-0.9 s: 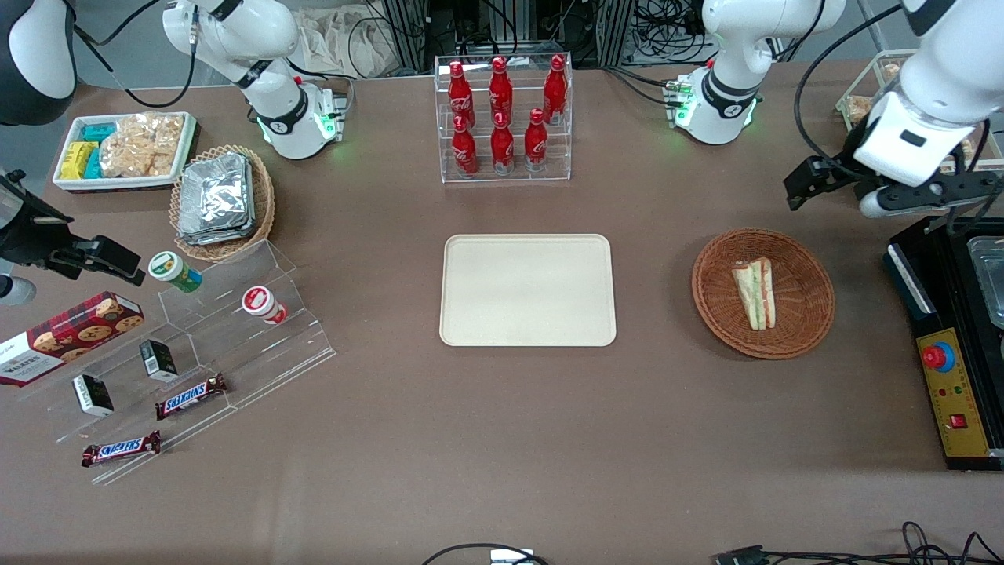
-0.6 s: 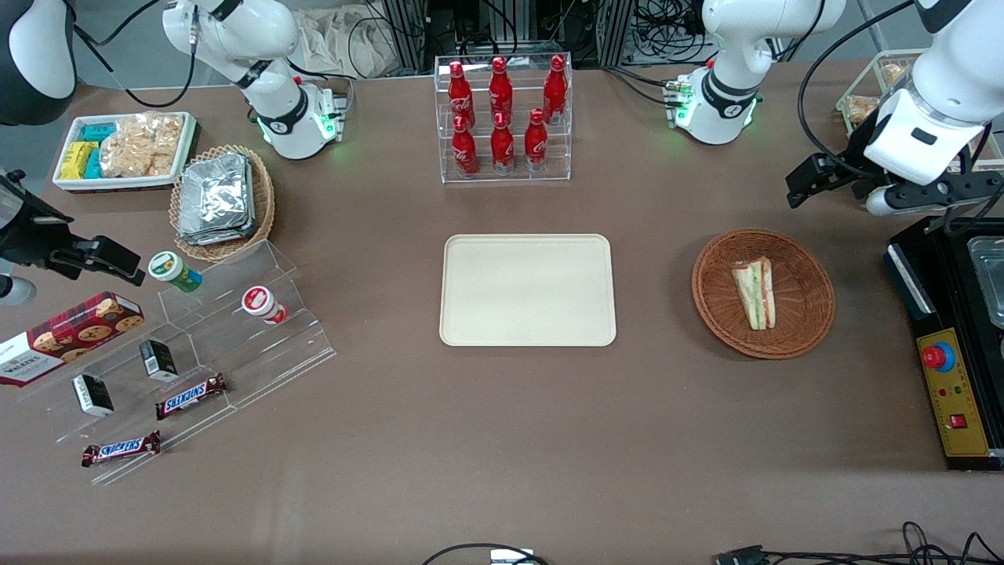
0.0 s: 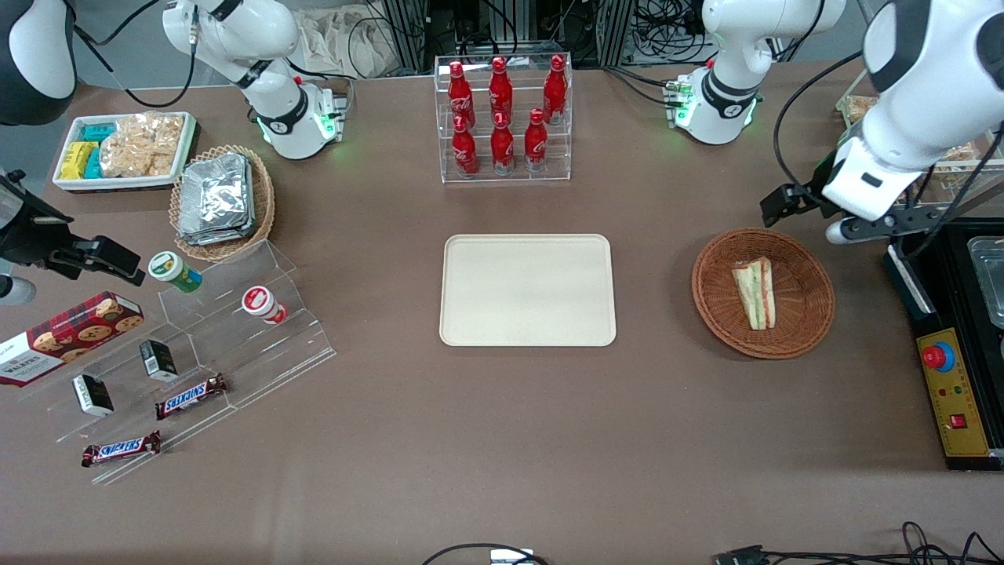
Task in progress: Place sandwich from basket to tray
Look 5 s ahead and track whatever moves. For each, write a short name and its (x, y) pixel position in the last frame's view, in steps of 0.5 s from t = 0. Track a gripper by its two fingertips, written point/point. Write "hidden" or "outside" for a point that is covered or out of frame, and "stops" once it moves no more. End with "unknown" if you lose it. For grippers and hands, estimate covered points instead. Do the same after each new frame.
triangular sandwich: (756, 292) (756, 292) (756, 292) (759, 293) (761, 293) (763, 293) (772, 280) (805, 231) (726, 208) hidden hidden
gripper: (769, 220)/(822, 211) (739, 257)/(785, 249) (747, 279)/(789, 275) (752, 290)/(793, 287) (754, 292)/(790, 289) (762, 293)/(776, 292) (773, 283)/(782, 282) (818, 222)/(831, 221) (739, 205)/(752, 205) (600, 207)/(612, 205) (578, 264)/(586, 264)

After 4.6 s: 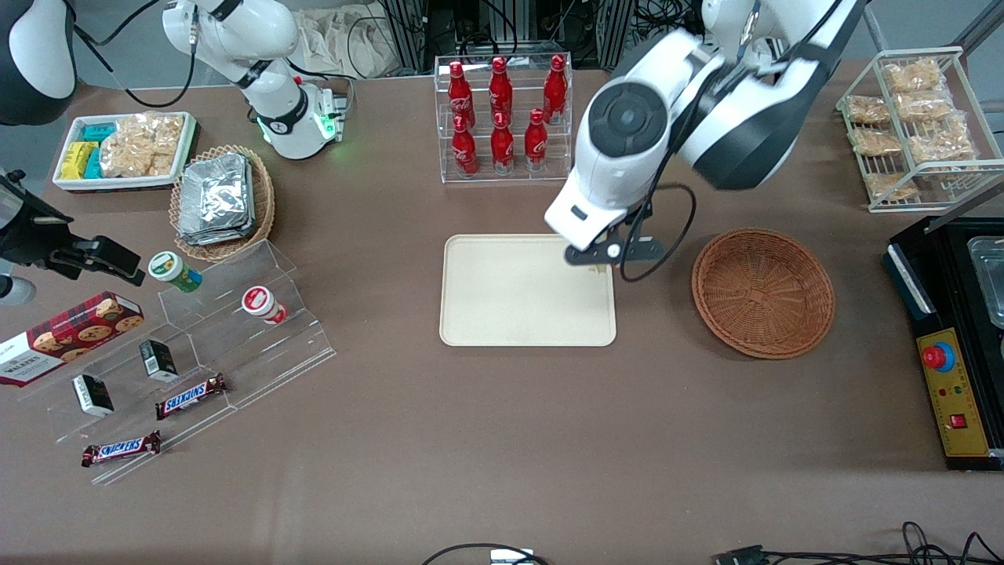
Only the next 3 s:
gripper: (596, 226)/(607, 225) (576, 274)/(584, 275) (583, 290)/(590, 290) (574, 290)/(597, 291) (568, 290)/(611, 293) (600, 274)/(651, 270) (769, 226)/(829, 216)

